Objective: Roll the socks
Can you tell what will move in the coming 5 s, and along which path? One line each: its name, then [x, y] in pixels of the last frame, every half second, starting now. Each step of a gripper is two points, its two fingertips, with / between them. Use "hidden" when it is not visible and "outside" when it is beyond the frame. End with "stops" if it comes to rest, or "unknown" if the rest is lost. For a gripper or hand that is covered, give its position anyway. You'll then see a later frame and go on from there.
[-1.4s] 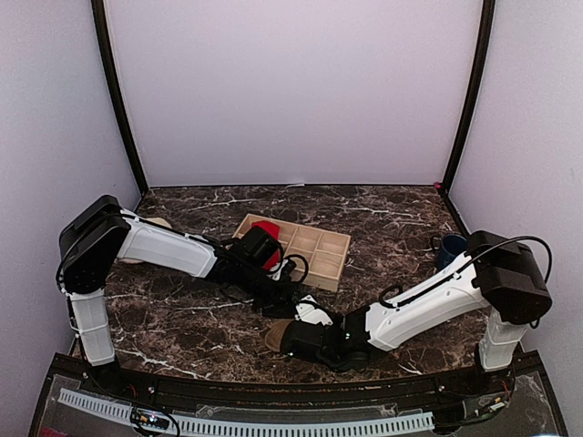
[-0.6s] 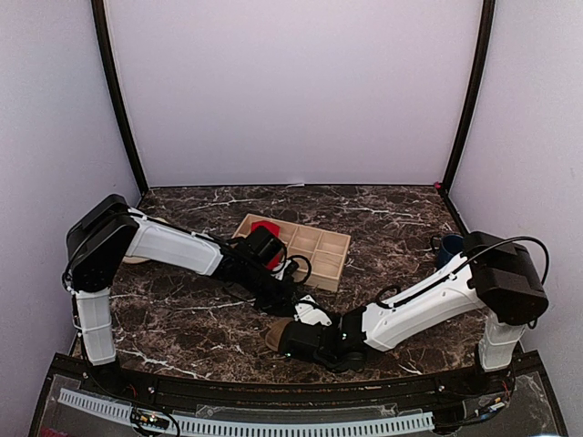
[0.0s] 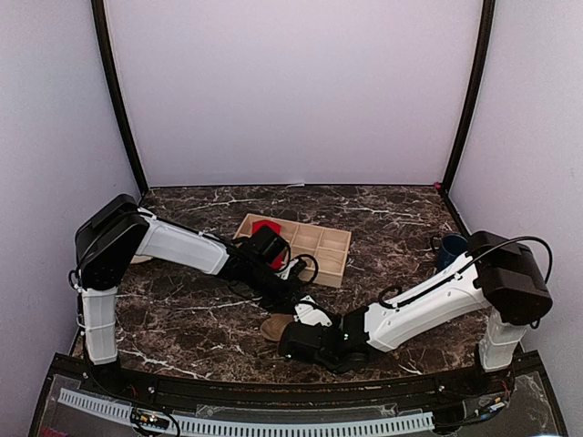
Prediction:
robot's left gripper: [306, 313]/[307, 313] [310, 314]/[311, 314] [308, 318]/[309, 318] [308, 318]/[308, 318] [308, 318]/[309, 318] [308, 319]/[309, 319] [307, 319]/[308, 318] [306, 318]/[306, 317] [295, 314]/[302, 311] [291, 313]/[303, 305] [291, 318]/[303, 303]
robot's right gripper: [309, 330]/[322, 322] [312, 333]/[331, 326] [317, 332]/[336, 332] [324, 328]/[336, 336] [320, 326]/[330, 337] [314, 324]/[321, 337] [309, 327]/[314, 337] [306, 332]/[307, 332] [311, 316]/[312, 316] [318, 323]/[318, 322] [319, 327]/[320, 326]

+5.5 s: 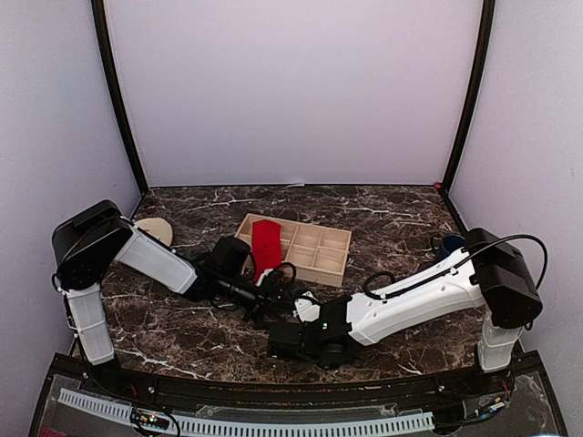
robot's left gripper: [287, 326]/[301, 309] [292, 326]/[305, 306] [295, 319]/[307, 298] [300, 320]/[314, 300] [305, 319]/[316, 303] [315, 310]/[316, 308] [311, 315]/[312, 314] [311, 309]/[312, 307] stops
robot's right gripper: [323, 327]/[323, 326] [315, 326]/[316, 325] [316, 327]/[319, 326] [317, 326]/[320, 325] [313, 328]/[315, 328] [310, 331]/[320, 328] [302, 336]/[323, 330] [309, 337]/[333, 336] [323, 335]/[342, 340] [314, 320]/[330, 330] [309, 324]/[323, 334]

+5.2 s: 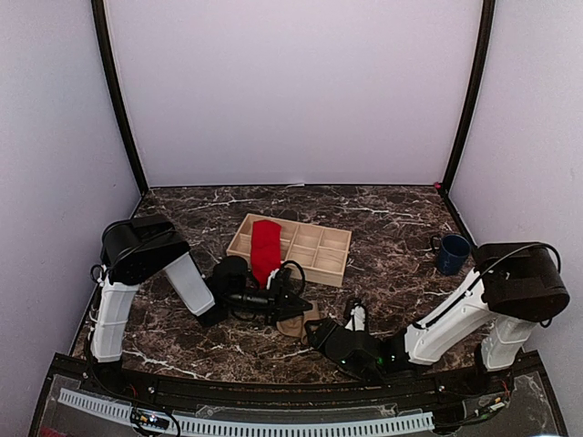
robot's left gripper: [309, 309]/[310, 308] [309, 308]/[309, 307] [309, 307]/[309, 306] [300, 311]/[304, 301] [296, 314]/[304, 303] [285, 299]/[295, 287] [274, 310]/[285, 299] [284, 309]/[297, 295] [287, 318]/[302, 303] [288, 321]/[302, 307] [286, 324]/[303, 308]
robot's right gripper: [307, 323]/[320, 334] [307, 325]/[314, 332] [313, 329]/[314, 329] [314, 327]/[315, 328] [308, 321]/[309, 321] [315, 317]/[316, 317] [311, 314]/[311, 313] [310, 322]/[310, 321] [313, 320]/[314, 320] stops

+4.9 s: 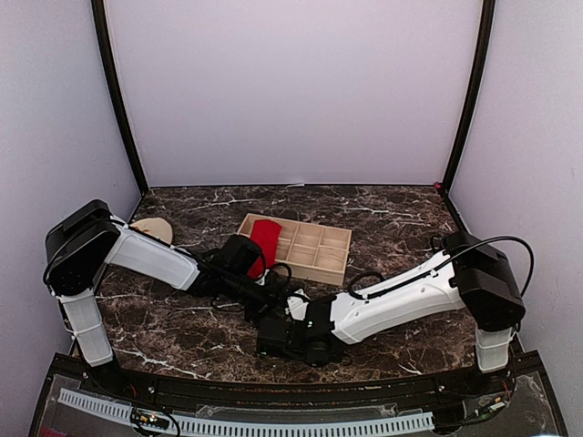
robot's left gripper: [286, 324]/[303, 308] [296, 306]/[310, 287] [295, 311]/[307, 296] [299, 309]/[300, 308] [298, 313]/[300, 312] [303, 313]/[304, 312] stops
robot's right gripper: [316, 323]/[317, 323] [294, 332]/[294, 331] [300, 330]/[301, 329] [300, 326]/[300, 325] [296, 330]/[310, 324] [306, 332]/[327, 327] [317, 324]/[336, 326] [306, 314]/[322, 319] [303, 319]/[318, 325] [296, 319]/[308, 326] [299, 323]/[301, 324]

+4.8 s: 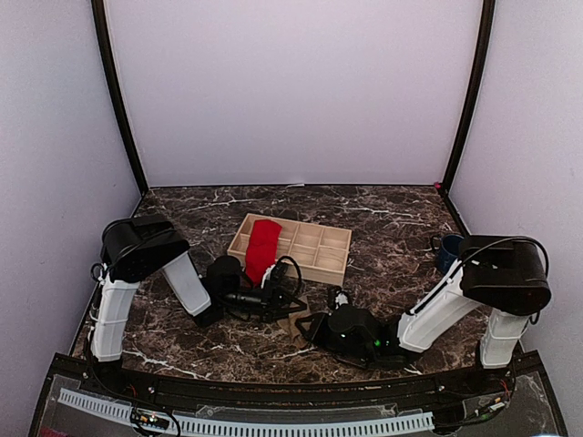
robot's left gripper: [305, 309]/[305, 308] [294, 312]/[299, 304] [283, 309]/[292, 300] [274, 303]/[292, 292] [267, 315]/[287, 302] [269, 315]/[291, 299] [275, 319]/[298, 302] [273, 312]/[295, 293] [276, 312]/[297, 291] [285, 319]/[305, 299] [293, 315]/[301, 307]
robot's right gripper: [297, 322]/[302, 325] [300, 324]/[302, 325] [289, 317]/[291, 317] [292, 318]/[294, 317] [291, 320]/[293, 319] [296, 320]/[298, 319] [303, 321]/[305, 321] [297, 326]/[299, 326] [297, 325]/[299, 324] [289, 322]/[291, 321] [290, 323]/[292, 322]

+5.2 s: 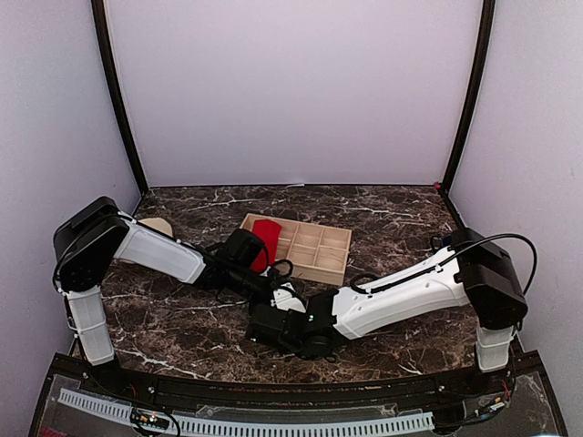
robot's left gripper: [297, 312]/[299, 310] [302, 319]/[304, 317] [306, 319]/[308, 317] [307, 319]/[309, 317] [309, 317]/[310, 315] [310, 317]/[311, 315] [309, 315]/[310, 313] [302, 316]/[310, 304] [277, 306]/[291, 293] [260, 297]/[275, 284] [250, 297]/[266, 284]
robot's right gripper: [290, 323]/[292, 323] [292, 331]/[309, 327] [293, 328]/[314, 325] [301, 322]/[322, 324] [298, 320]/[318, 324] [297, 321]/[316, 326] [293, 324]/[302, 327] [296, 327]/[298, 327] [310, 321]/[312, 321] [303, 253]/[306, 253] [315, 234]/[317, 234]

